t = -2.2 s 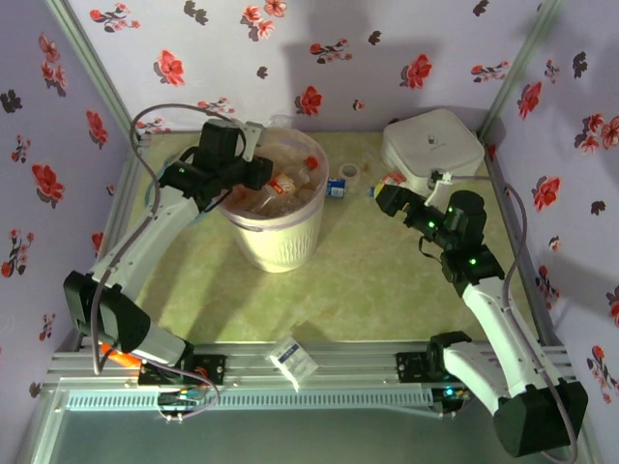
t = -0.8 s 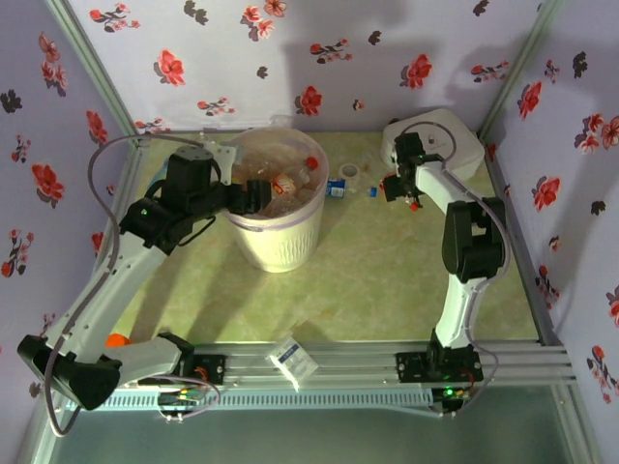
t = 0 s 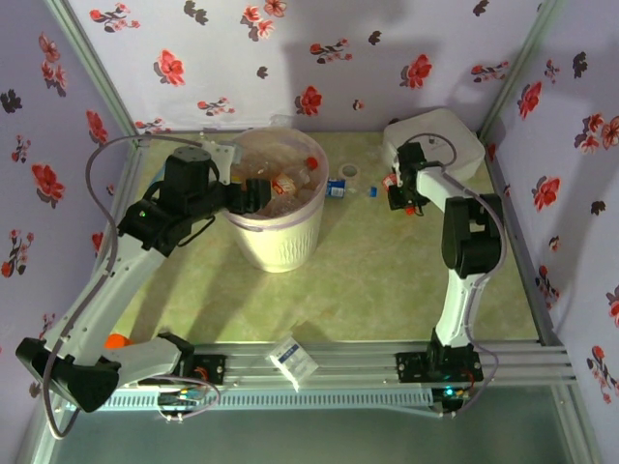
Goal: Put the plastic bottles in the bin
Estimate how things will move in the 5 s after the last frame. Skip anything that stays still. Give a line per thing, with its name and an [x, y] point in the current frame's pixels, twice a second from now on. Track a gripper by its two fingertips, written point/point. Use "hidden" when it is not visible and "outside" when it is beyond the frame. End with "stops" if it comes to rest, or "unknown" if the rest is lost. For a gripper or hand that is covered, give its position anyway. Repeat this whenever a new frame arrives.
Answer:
red-label plastic bottle: [390, 179] [391, 178] [390, 178] [390, 177] [399, 171] [370, 160] [344, 166] [324, 171] [315, 152] [261, 132] [227, 146]
robot's left gripper: [240, 181]/[268, 185] [242, 182]/[271, 186] [242, 182]/[271, 186] [242, 179]/[271, 183] [245, 172]/[273, 175] [269, 146]/[298, 147] [311, 134]/[336, 134] [319, 132]/[334, 132] [301, 106]/[318, 105] [218, 80]/[237, 76] [193, 101]/[219, 103]
robot's right gripper: [397, 204]/[412, 202] [399, 202]/[410, 201] [397, 204]/[420, 201] [396, 207]/[409, 205] [402, 205]/[412, 205] [375, 204]/[384, 202] [338, 224]/[345, 219] [335, 225]/[342, 219] [339, 206]/[370, 190] [359, 199]/[394, 191] [357, 200]/[391, 194]

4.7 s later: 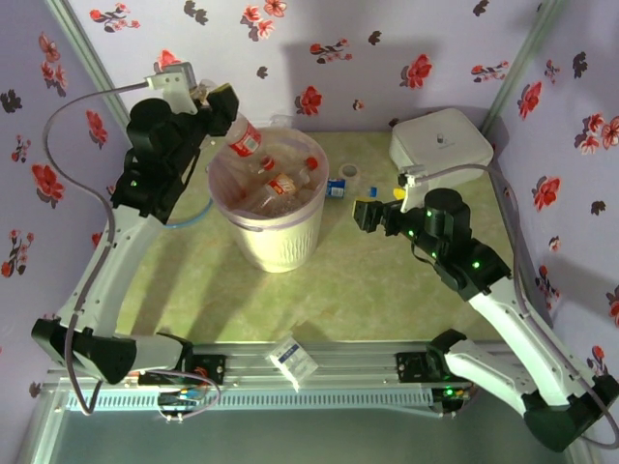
red-label plastic bottle: [235, 128] [221, 159] [227, 191] [232, 196] [237, 197] stops
blue-label Pepsi bottle: [336, 188] [336, 188] [336, 188] [336, 188] [336, 188] [336, 188] [336, 189] [336, 190] [338, 192] [343, 199] [343, 209]
robot's left gripper: [204, 88]/[228, 86] [196, 113]/[222, 115] [216, 152]/[239, 156] [224, 148]/[255, 156] [222, 119]/[247, 125] [246, 165]/[270, 171] [230, 187]/[259, 192] [219, 192]/[249, 195] [214, 193]/[245, 195] [201, 193]/[235, 194] [192, 193]/[227, 190]
robot's right gripper: [359, 199]/[394, 192] [354, 201]/[388, 195] [350, 201]/[384, 195] [351, 199]/[384, 195] [353, 198]/[386, 194] [396, 185]/[416, 207] [372, 183]/[381, 207] [360, 171]/[366, 195] [363, 178]/[366, 193] [381, 167]/[384, 176] [403, 158]/[414, 177]

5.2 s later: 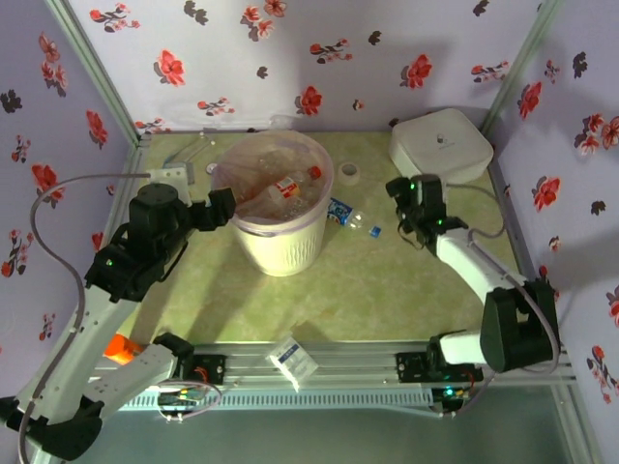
blue-label Pepsi bottle: [341, 213] [340, 216] [340, 211] [339, 211] [339, 211] [367, 200] [405, 175] [387, 141] [299, 134] [296, 146] [290, 154]
robot's right gripper: [393, 186]/[403, 211] [375, 203]/[383, 234] [352, 202]/[360, 233] [350, 209]/[352, 238] [353, 208]/[353, 234] [370, 212]/[368, 230] [434, 184]/[436, 202] [401, 118]/[416, 126] [289, 128]/[308, 121] [288, 134]/[305, 126] [288, 148]/[302, 141]

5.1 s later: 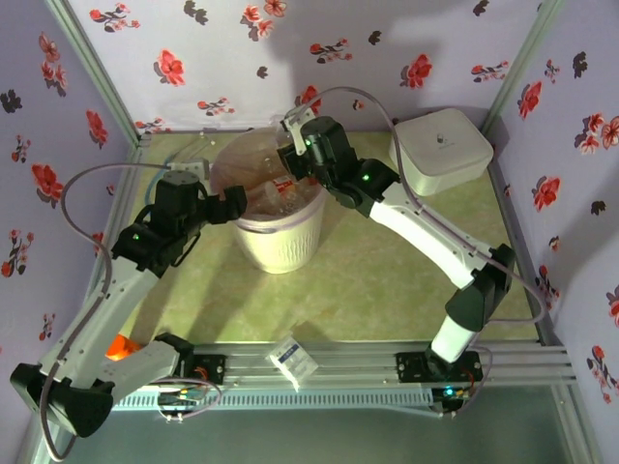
blue-label Pepsi bottle: [288, 156] [265, 156] [300, 153] [294, 155] [289, 157] [289, 157] [290, 157] [294, 161] [297, 166] [293, 171] [291, 173]
robot's left gripper: [200, 195]/[237, 191] [201, 195]/[238, 191] [202, 194]/[239, 190] [207, 193]/[244, 188] [209, 188]/[245, 184] [209, 190]/[245, 186] [210, 190]/[246, 186] [213, 189]/[249, 186] [215, 187]/[251, 185] [215, 186]/[251, 184] [210, 174]/[247, 173]
robot's right gripper: [285, 151]/[299, 144] [270, 158]/[281, 153] [301, 152]/[313, 147] [297, 160]/[307, 154] [292, 169]/[305, 163] [293, 159]/[321, 144] [283, 105]/[295, 101] [277, 113]/[284, 111] [289, 130]/[295, 128] [280, 138]/[286, 138] [278, 144]/[285, 144]

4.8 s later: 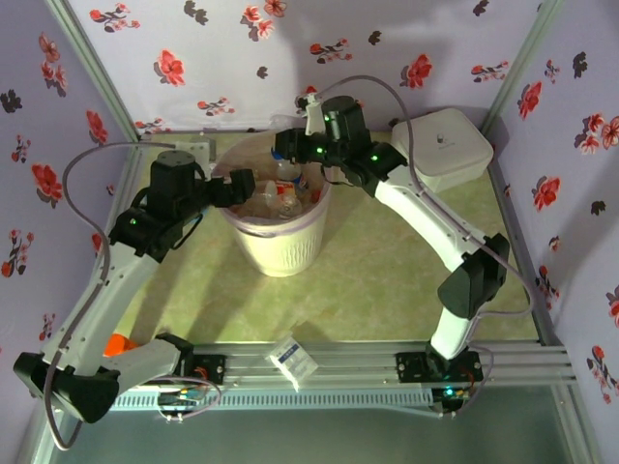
red-label plastic bottle: [240, 198] [240, 198] [241, 198] [243, 198] [254, 198] [250, 199] stops
blue-label Pepsi bottle: [289, 174] [288, 172] [283, 171] [289, 165] [298, 160] [279, 163] [274, 164] stops
white bin with plastic liner: [275, 203] [275, 203] [275, 203] [277, 203] [288, 202] [284, 204] stops
orange-label plastic bottle: [274, 194] [274, 194] [276, 192] [278, 191] [291, 188] [287, 186] stops
robot's left gripper: [210, 174]/[248, 173] [207, 173]/[245, 172] [214, 178]/[251, 176] [221, 174]/[256, 173] [236, 170]/[269, 170] [223, 173]/[256, 172] [217, 169]/[250, 168] [150, 185]/[191, 175] [155, 235]/[191, 225] [166, 226]/[201, 220] [171, 219]/[206, 215]
robot's right gripper: [274, 145]/[280, 144] [279, 144]/[289, 142] [258, 148]/[272, 146] [290, 137]/[310, 134] [298, 144]/[314, 143] [267, 154]/[281, 151] [278, 144]/[296, 139] [385, 151]/[423, 153] [409, 221]/[444, 224] [414, 211]/[448, 218] [419, 211]/[453, 218]

